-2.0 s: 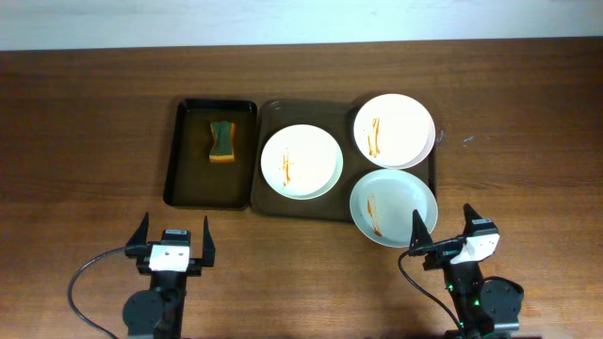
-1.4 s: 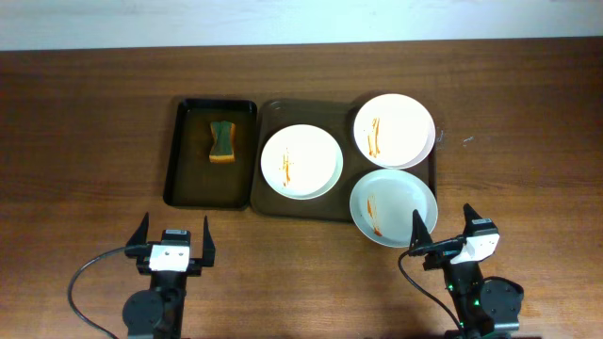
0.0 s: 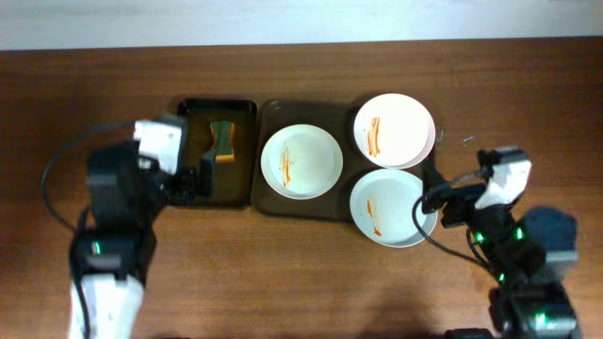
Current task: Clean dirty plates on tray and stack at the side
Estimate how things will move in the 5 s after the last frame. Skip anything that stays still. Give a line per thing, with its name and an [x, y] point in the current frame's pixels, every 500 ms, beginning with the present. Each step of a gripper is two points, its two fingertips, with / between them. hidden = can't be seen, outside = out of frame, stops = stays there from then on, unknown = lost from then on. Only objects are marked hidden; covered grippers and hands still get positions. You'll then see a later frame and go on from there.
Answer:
green and yellow sponge: [222, 142] [222, 142] [222, 142] [222, 142] [222, 142] [222, 142] [222, 142] [226, 139] [234, 133] [235, 131] [269, 150]
robot's left gripper: [160, 139]/[213, 152] [193, 121]/[236, 130] [163, 109]/[204, 103] [166, 110]/[209, 104] [193, 118]/[209, 117] [213, 133]/[227, 133] [213, 140]/[235, 140] [224, 144]/[224, 144] [238, 130]/[238, 130] [239, 128]/[239, 128] [282, 143]/[282, 143]
robot's right gripper: [424, 160]/[474, 152] [387, 114]/[425, 113] [342, 132]/[363, 134] [336, 155]/[342, 157] [335, 163]/[335, 164] stops

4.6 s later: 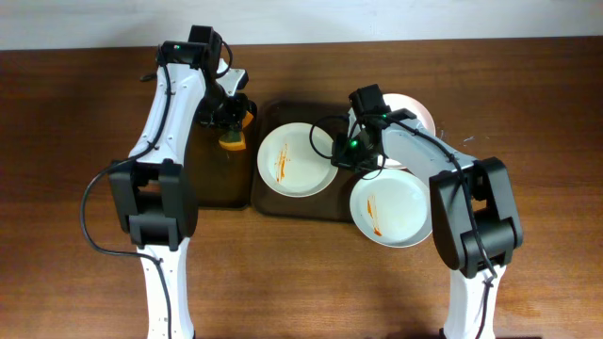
green and yellow sponge: [236, 131] [278, 155] [280, 161] [283, 160] [282, 160] [280, 161] [282, 161] [284, 159] [281, 156] [279, 149] [245, 134]
robot's left gripper: [240, 128]/[240, 128] [280, 152]/[280, 152] [286, 158]/[286, 158] [286, 157]/[286, 157] [275, 154]/[275, 154] [280, 140]/[280, 140] [296, 155]/[296, 155] [287, 181]/[287, 181] [281, 140]/[281, 140] [305, 153]/[305, 153] [244, 116]/[244, 116]

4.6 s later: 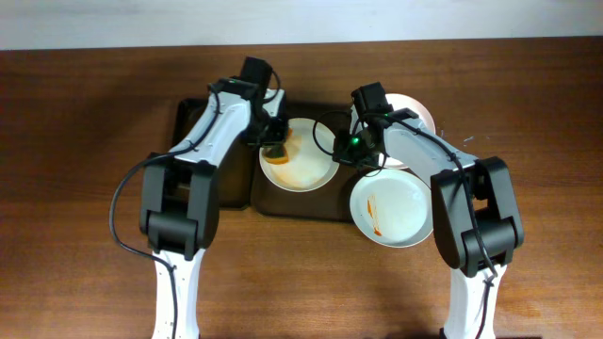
green and yellow sponge: [278, 147] [233, 130] [209, 121] [209, 121] [209, 121] [213, 120] [218, 118] [223, 117] [224, 117] [224, 117] [233, 117]
cream white plate: [299, 154] [295, 156] [312, 146] [323, 127] [307, 126] [342, 134] [406, 145] [471, 156] [494, 160] stops
pale blue plate: [393, 207] [393, 207] [393, 207] [393, 207] [393, 207] [393, 207] [393, 207] [393, 207] [367, 196] [327, 179] [311, 172]
robot's left gripper: [283, 143]/[283, 143] [218, 112]/[218, 112] [210, 117]/[210, 117] [210, 115]/[210, 115] [210, 115]/[210, 115] [210, 115]/[210, 115] [211, 115]/[211, 115] [221, 113]/[221, 113] stops
robot's right gripper: [335, 158]/[336, 159] [331, 156]/[335, 157] [347, 150]/[347, 150] [357, 129]/[357, 129] [346, 116]/[346, 116] [414, 134]/[414, 134] [543, 174]/[544, 174] [473, 175]/[484, 183] [429, 218]/[431, 219] [351, 180]/[351, 180] [353, 171]/[366, 174]

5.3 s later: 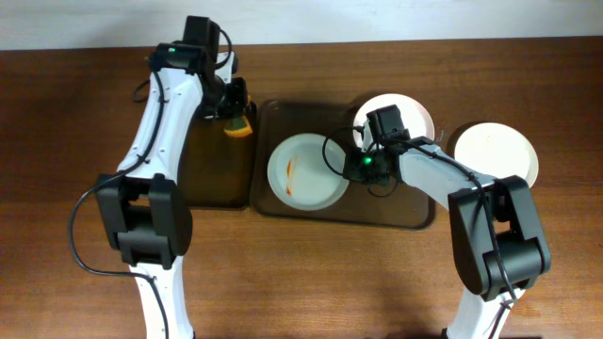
green and yellow sponge: [239, 118] [281, 149] [284, 160] [288, 172] [289, 163] [298, 180] [284, 171] [288, 164] [303, 174] [290, 191] [260, 115]
robot's left gripper: [240, 112]/[240, 112] [287, 143]/[287, 143] [300, 185]/[300, 185] [286, 155]/[286, 155] [289, 157]/[289, 157] [303, 177]/[303, 177] [282, 168]/[282, 168] [301, 157]/[301, 157] [311, 182]/[311, 182] [282, 181]/[282, 181] [245, 100]/[245, 100]
robot's right gripper: [344, 171]/[345, 171] [339, 170]/[339, 170] [339, 171]/[339, 171] [338, 170]/[339, 170] [338, 170]/[339, 170] [338, 171]/[338, 171] [338, 171]/[338, 171] [339, 170]/[339, 170] [337, 171]/[337, 171] [337, 171]/[337, 172] [329, 169]/[339, 172]

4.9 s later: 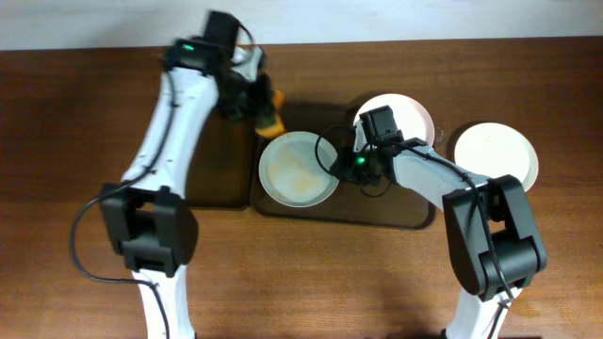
green and yellow sponge: [270, 116] [217, 112] [212, 111] [212, 111] [213, 112] [213, 114] [213, 114] [215, 114] [216, 114] [216, 114] [227, 117]
pale blue plate: [299, 169] [302, 172] [340, 121] [339, 116] [412, 127] [478, 148] [492, 152] stops
pinkish white plate: [394, 131] [394, 131] [394, 131] [394, 131] [394, 131] [394, 131] [390, 135] [373, 157] [332, 172] [328, 168] [326, 153]
robot's left gripper: [271, 109]/[271, 109] [218, 106]/[218, 106] [212, 105]/[212, 105] [212, 105]/[212, 105] [213, 105]/[213, 105] [214, 108]/[214, 108] stops
robot's right gripper: [331, 170]/[339, 172] [340, 174]/[340, 174] [382, 125]/[382, 125] [373, 119]/[373, 119] [485, 140]/[485, 140] [528, 172]/[533, 177] [437, 131]/[456, 139] [419, 163]/[420, 163] [360, 170]/[376, 175] [355, 161]/[361, 161] [358, 163]/[364, 166]

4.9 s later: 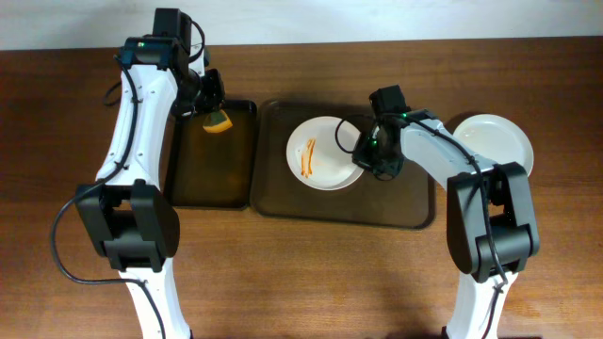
green and yellow sponge: [216, 114] [274, 131] [300, 158] [315, 142] [315, 160] [312, 159] [310, 149] [308, 148] [306, 156] [303, 165] [265, 115]
robot's left gripper: [217, 107]/[217, 107] [279, 124]/[279, 124] [302, 154]/[302, 154] [325, 133]/[325, 133] [313, 169]/[313, 169] [304, 141]/[304, 141] [322, 160]/[322, 160] [294, 163]/[294, 163] [313, 149]/[313, 149] [298, 167]/[298, 167] [271, 106]/[271, 106]

